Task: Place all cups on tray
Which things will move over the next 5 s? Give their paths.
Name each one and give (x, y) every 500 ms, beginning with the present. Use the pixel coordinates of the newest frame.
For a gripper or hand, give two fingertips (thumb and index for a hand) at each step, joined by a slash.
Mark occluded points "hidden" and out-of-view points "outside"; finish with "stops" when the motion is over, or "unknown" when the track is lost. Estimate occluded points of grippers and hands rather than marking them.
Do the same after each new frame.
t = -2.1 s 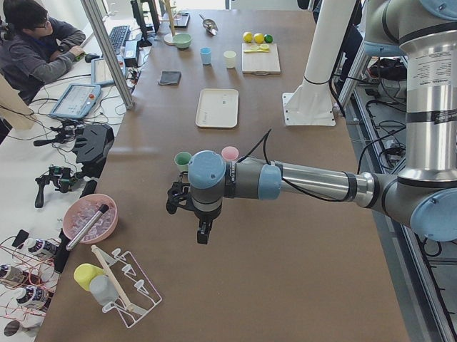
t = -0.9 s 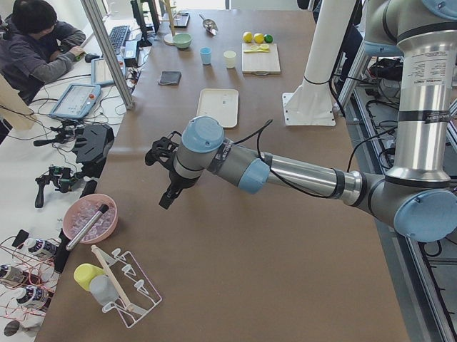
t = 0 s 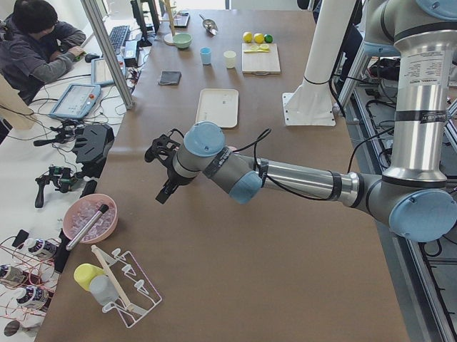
pink cup: hidden hidden hidden hidden (229, 151) (224, 130) (222, 115) (226, 114) stops
person's hand, image right: (81, 49)/(85, 52) (81, 49)/(85, 52) (81, 49)/(85, 52) (81, 49)/(85, 52) (81, 49)/(85, 52) (81, 49)/(85, 52) (81, 49)/(85, 52) (81, 49)/(85, 52) (81, 49)/(85, 52) (75, 47)/(80, 52) (69, 46)/(75, 52)
person's hand, image left: (57, 52)/(53, 58) (57, 52)/(53, 58) (57, 52)/(53, 58) (57, 52)/(53, 58) (57, 52)/(53, 58) (57, 52)/(53, 58) (57, 52)/(53, 58) (57, 52)/(53, 58) (57, 52)/(53, 58) (56, 48)/(53, 54) (56, 45)/(52, 49)
robot's left gripper: (162, 198)/(178, 177) (189, 184)/(197, 163) (210, 167)/(215, 148) (223, 166)/(226, 150) (227, 165)/(228, 161) (222, 144)/(222, 144) (223, 116)/(223, 116) (227, 115)/(227, 115) (224, 117)/(225, 109) (213, 118)/(215, 104) (210, 120)/(212, 105)
robot's right gripper: outside (219, 13)/(219, 8) (219, 24)/(221, 20) (218, 28)/(220, 23) (218, 29)/(219, 23) (218, 29)/(219, 24) (214, 31)/(216, 26) (209, 34)/(211, 28) (206, 35)/(208, 29) (199, 38)/(201, 32) (206, 50)/(207, 43)

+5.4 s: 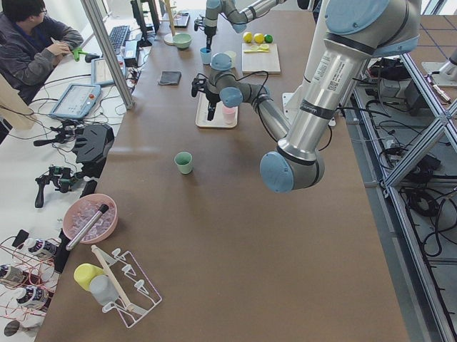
green cup: (184, 162) (184, 162) (184, 162) (184, 162) (184, 162) (184, 162) (184, 162) (184, 161) (185, 151) (192, 138) (200, 123)
blue cup: (206, 56) (202, 57) (204, 66) (207, 77) (211, 88) (211, 88) (211, 88) (211, 88) (211, 88) hidden hidden
person's hand, image right: (64, 44)/(71, 51) (51, 47)/(56, 50) (52, 46)/(58, 49) (55, 48)/(61, 52) (59, 51)/(64, 55) stops
person's hand, image left: (55, 41)/(52, 45) (54, 37)/(50, 42) (54, 41)/(51, 45) (53, 46)/(50, 50) (51, 51)/(49, 55) stops
robot's left gripper: (209, 120)/(211, 106) (206, 121)/(209, 107) (190, 137)/(196, 122) (180, 149)/(187, 134) (179, 150)/(187, 136) (173, 159)/(181, 145) (171, 170)/(179, 156) (177, 173)/(184, 162) (183, 161)/(183, 161) (188, 136)/(188, 136) (204, 121)/(204, 121)
robot's right gripper: (208, 53)/(208, 50) (203, 54)/(203, 53) (206, 64)/(206, 63) (214, 78)/(214, 78) (211, 83)/(212, 80) (204, 72)/(209, 65) (207, 47)/(211, 40) (212, 39)/(214, 32) (217, 36)/(218, 29) (223, 36)/(223, 30) (224, 38)/(224, 31)

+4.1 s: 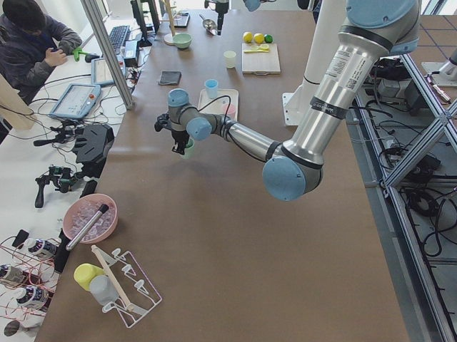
green cup: (186, 148) (194, 134) (203, 119) stops
pale yellow cup: (230, 59) (230, 59) (230, 59) (230, 59) (230, 60) (230, 60) (228, 63) (226, 67) (226, 74) (231, 87) (230, 88)
robot's left gripper: (183, 155)/(183, 154) (193, 130)/(193, 129) (204, 120)/(204, 120) (201, 119)/(203, 113) (193, 116)/(197, 103) (184, 126)/(190, 112) (183, 127)/(189, 113) (181, 127)/(187, 114) stops
robot's right gripper: (219, 36)/(220, 28) (224, 37)/(224, 30) (224, 38)/(224, 31) (224, 38)/(224, 31) (224, 40)/(224, 33) (227, 51)/(227, 44) (230, 56)/(230, 53) (228, 58)/(228, 58) (227, 71)/(227, 71) (231, 82)/(232, 82) (223, 80)/(226, 75)

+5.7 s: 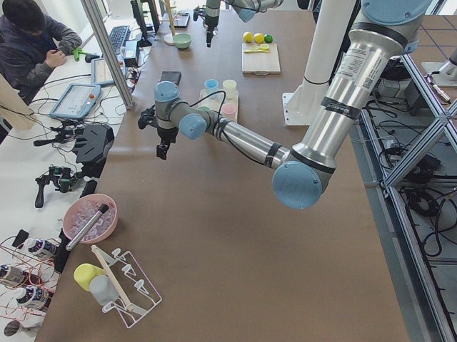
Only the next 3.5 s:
robot's left gripper: (164, 158)/(173, 143) (146, 193)/(159, 175) (175, 239)/(183, 215) (194, 255)/(198, 229) (195, 255)/(198, 229) (194, 251)/(198, 225) stops
robot's right gripper: (209, 49)/(211, 40) (209, 15)/(207, 5) (220, 6)/outside (226, 10)/(224, 3) (225, 10)/(224, 4) (225, 10)/(224, 3) (228, 8)/(227, 2) (230, 8)/(229, 2)

